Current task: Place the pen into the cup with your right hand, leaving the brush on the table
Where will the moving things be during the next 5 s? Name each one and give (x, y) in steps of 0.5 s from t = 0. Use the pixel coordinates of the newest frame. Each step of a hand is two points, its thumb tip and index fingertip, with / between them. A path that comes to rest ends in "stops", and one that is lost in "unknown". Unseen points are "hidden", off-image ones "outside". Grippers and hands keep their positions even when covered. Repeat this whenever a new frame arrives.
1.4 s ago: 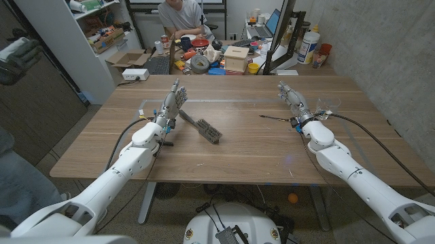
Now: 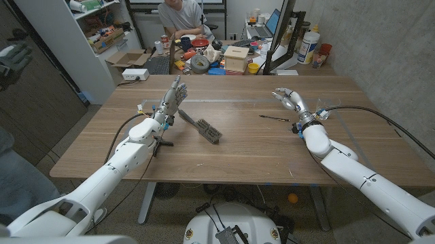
right robot hand: (273, 93)/(276, 89) (273, 97)/(276, 92) (273, 102)/(277, 94) (273, 105)/(277, 97) (272, 108)/(275, 99) (270, 112)/(273, 102) (268, 115)/(270, 105) (268, 117)/(269, 109) (270, 119)/(270, 112) stops
gloved human hand: (14, 46)/(26, 44) (14, 51)/(27, 47) (15, 57)/(30, 51) (18, 62)/(33, 54) (21, 66)/(36, 58) (22, 69)/(38, 61) (25, 72)/(43, 65) (29, 75)/(48, 69) (33, 77)/(51, 73) (36, 79)/(55, 75) (37, 80)/(58, 77)

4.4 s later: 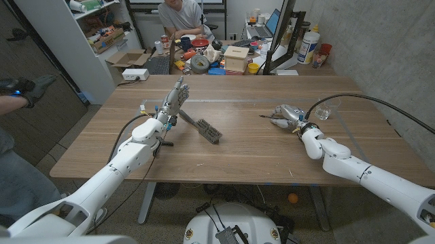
black pen: (274, 118) (274, 118) (274, 117) (274, 115) (273, 113) (273, 109) (273, 106) (273, 102) (274, 97) (278, 93) (284, 85)
right robot hand: (271, 120)/(272, 115) (272, 119)/(272, 115) (273, 118)/(272, 115) (272, 116)/(271, 113) (271, 115)/(270, 111) (271, 110)/(270, 107) (272, 106)/(271, 104) (272, 103)/(272, 100) (273, 98)/(273, 95) (277, 93)/(276, 90) (285, 86)/(283, 84)
gloved human hand: (35, 79)/(54, 75) (37, 80)/(57, 76) (37, 79)/(58, 74) (33, 73)/(52, 67) (27, 66)/(45, 59) (22, 62)/(39, 56) (18, 58)/(35, 52) (16, 52)/(32, 46) (15, 45)/(31, 40) (14, 39)/(30, 34) (12, 34)/(29, 27)

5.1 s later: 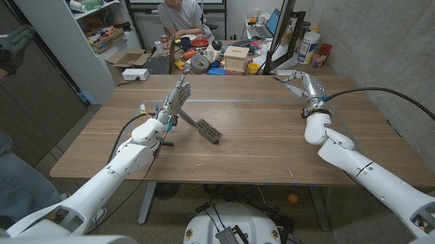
black pen: (285, 83) (294, 79) (302, 77) (310, 77) (318, 80) (322, 82) (326, 84) (327, 87) (328, 91) (325, 96) (321, 101)
left robot hand: (184, 75)/(189, 83) (184, 74)/(190, 82) (185, 73)/(190, 81) (185, 73)/(189, 81) (184, 73)/(188, 80) (185, 73)/(189, 80) (186, 73)/(190, 81) (187, 73)/(191, 81) (188, 74)/(192, 82) (190, 74)/(194, 82) (194, 74)/(197, 82)
right robot hand: (286, 85)/(285, 82) (296, 80)/(294, 77) (303, 78)/(301, 75) (311, 77)/(310, 75) (317, 78)/(318, 76) (321, 81)/(322, 79) (325, 83)/(327, 81) (326, 87)/(328, 85) (328, 91)/(330, 89) stops
gloved human hand: (12, 33)/(29, 26) (14, 32)/(34, 24) (19, 32)/(40, 27) (27, 35)/(48, 31) (35, 39)/(55, 36) (43, 44)/(62, 42) (50, 49)/(69, 48) (53, 53)/(72, 53) (56, 57)/(75, 58) (58, 55)/(75, 59) (51, 47)/(66, 52)

